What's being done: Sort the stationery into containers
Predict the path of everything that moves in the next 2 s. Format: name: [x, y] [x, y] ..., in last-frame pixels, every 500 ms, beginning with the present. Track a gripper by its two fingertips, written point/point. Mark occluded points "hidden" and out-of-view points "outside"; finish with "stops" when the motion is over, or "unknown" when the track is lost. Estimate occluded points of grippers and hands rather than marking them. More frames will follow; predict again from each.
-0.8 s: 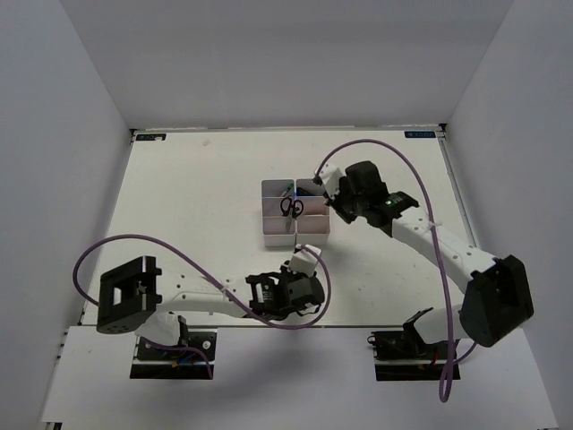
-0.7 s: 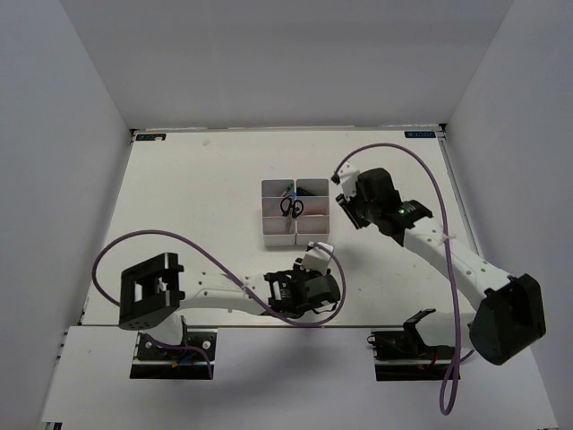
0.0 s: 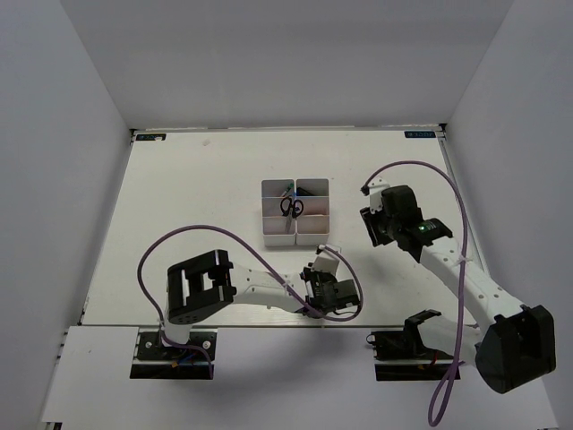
robot's left gripper: [311, 286]/[317, 288] [322, 260]/[323, 260] [315, 213]/[317, 214] [312, 218]/[315, 218] [308, 217]/[317, 220]

